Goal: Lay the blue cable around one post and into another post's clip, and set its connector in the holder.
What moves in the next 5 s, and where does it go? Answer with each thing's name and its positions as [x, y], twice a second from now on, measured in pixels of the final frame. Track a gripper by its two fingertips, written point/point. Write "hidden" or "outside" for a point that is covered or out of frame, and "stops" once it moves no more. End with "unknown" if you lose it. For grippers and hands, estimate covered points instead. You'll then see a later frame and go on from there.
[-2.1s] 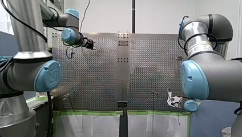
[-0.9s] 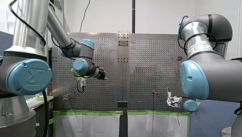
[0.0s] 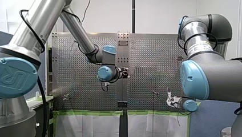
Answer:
left gripper: [129, 76]/[129, 69] [143, 81]/[141, 73] [144, 88]/[143, 80] [152, 93]/[151, 85] [154, 101]/[153, 93] [152, 112]/[151, 104] [150, 123]/[149, 115] [153, 119]/[151, 111] [157, 111]/[155, 103] [155, 109]/[154, 101] [157, 106]/[155, 98]

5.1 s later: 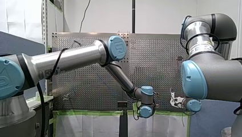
left gripper: [157, 105]/[156, 97] [156, 103]/[154, 96] [153, 105]/[152, 97] [152, 107]/[150, 99] [152, 104]/[150, 97] [151, 102]/[149, 94] [150, 101]/[149, 93] [150, 100]/[148, 93] [149, 100]/[147, 92] [147, 98]/[146, 92] [147, 98]/[145, 91]
right gripper: [177, 97]/[177, 99] [177, 97]/[177, 99] [178, 97]/[178, 99] [179, 96]/[179, 98] [180, 96]/[180, 98] [180, 95]/[180, 97] [180, 95]/[180, 97] [181, 95]/[181, 97] [181, 95]/[181, 97] [181, 93]/[181, 95] [182, 92]/[182, 94]

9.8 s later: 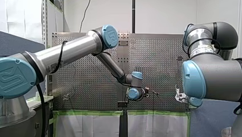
blue cable with connector: [108, 81] [108, 80] [109, 78] [109, 75] [109, 75] [109, 77] [109, 79] [108, 81] [108, 82] stops
left gripper: [148, 95]/[149, 89] [147, 94]/[148, 88] [147, 87]/[146, 79] [145, 80]/[144, 73] [140, 75]/[138, 67] [129, 70]/[128, 63] [117, 67]/[116, 60] [105, 63]/[104, 57] [94, 62]/[93, 56] [84, 64]/[83, 57] [81, 63]/[80, 57]

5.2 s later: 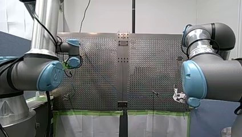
blue cable with connector: [108, 83] [108, 83] [108, 83] [108, 83] [108, 83] [108, 83] [108, 83] [108, 83] [109, 82] [111, 80] [114, 76]
left gripper: [81, 62]/[80, 56] [79, 62]/[79, 56] [76, 62]/[76, 56] [75, 62]/[75, 57] [75, 62]/[75, 58] [76, 60]/[75, 58] [75, 62]/[75, 61] stops
right gripper: [180, 94]/[180, 96] [180, 94]/[180, 96] [180, 94]/[180, 96] [179, 94]/[179, 96] [179, 94]/[179, 96] [178, 95]/[178, 97] [178, 95]/[178, 97] [178, 93]/[178, 95] [177, 87]/[177, 89] [176, 78]/[176, 80] [176, 67]/[176, 69]

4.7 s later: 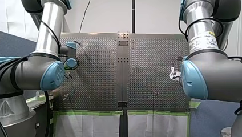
blue cable with connector: [112, 78] [115, 74] [117, 70] [117, 72] [117, 74] stops
right gripper: [176, 73]/[176, 75] [177, 63]/[177, 65] [178, 52]/[178, 54] [179, 53]/[179, 55] [180, 54]/[180, 56] [181, 53]/[181, 55] [181, 54]/[181, 56] [180, 55]/[180, 57] [180, 56]/[180, 58] stops

